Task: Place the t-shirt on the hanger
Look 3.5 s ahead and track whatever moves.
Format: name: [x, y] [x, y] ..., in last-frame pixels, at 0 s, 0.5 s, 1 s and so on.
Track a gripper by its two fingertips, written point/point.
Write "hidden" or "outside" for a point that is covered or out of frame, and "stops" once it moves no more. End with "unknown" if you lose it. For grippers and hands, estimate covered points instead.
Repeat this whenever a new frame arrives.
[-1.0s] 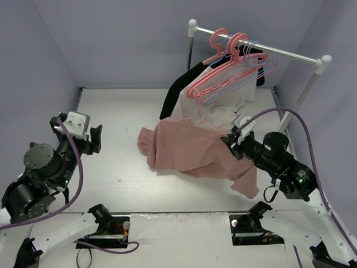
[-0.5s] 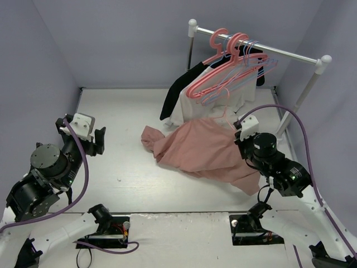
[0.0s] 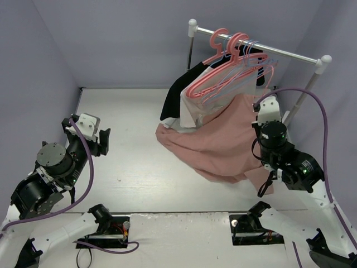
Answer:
pink t-shirt: [226, 145] [242, 140] [240, 137] [239, 135] [240, 128] [243, 128] stops
thin pink hanger: [262, 104] [281, 92] [281, 82] [277, 83] [271, 90] stops
robot's left gripper: [94, 122]/[110, 128] [97, 121]/[113, 127] [106, 125]/[120, 132] [113, 129]/[126, 136] [114, 130]/[127, 137] [95, 127]/[110, 132] [85, 149]/[100, 152] [91, 154]/[105, 157]
robot's right gripper: [269, 124]/[269, 123] [283, 107]/[283, 107] [283, 93]/[283, 93] [278, 90]/[278, 90] [261, 103]/[271, 103] [267, 100]/[296, 103] [278, 141]/[305, 145] [281, 145]/[307, 152]

